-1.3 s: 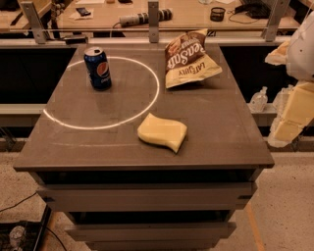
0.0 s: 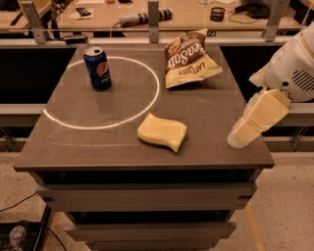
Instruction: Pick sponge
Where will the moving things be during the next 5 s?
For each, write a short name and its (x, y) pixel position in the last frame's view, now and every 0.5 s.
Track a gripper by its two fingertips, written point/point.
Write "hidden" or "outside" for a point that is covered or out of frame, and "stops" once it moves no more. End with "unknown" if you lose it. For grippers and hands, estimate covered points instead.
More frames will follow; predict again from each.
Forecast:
yellow sponge: (162, 132) (162, 132) (162, 132) (162, 132) (162, 132) (162, 132) (162, 132) (159, 134) (162, 125) (166, 112) (171, 98)
robot gripper: (234, 142)/(251, 79) (211, 149)/(233, 85) (189, 155)/(214, 91) (170, 158)/(198, 95) (161, 154)/(190, 95) (156, 156)/(183, 102) (151, 159)/(177, 109) (151, 151)/(168, 117) (155, 139)/(168, 110) (160, 124)/(174, 96) (166, 109)/(179, 83)

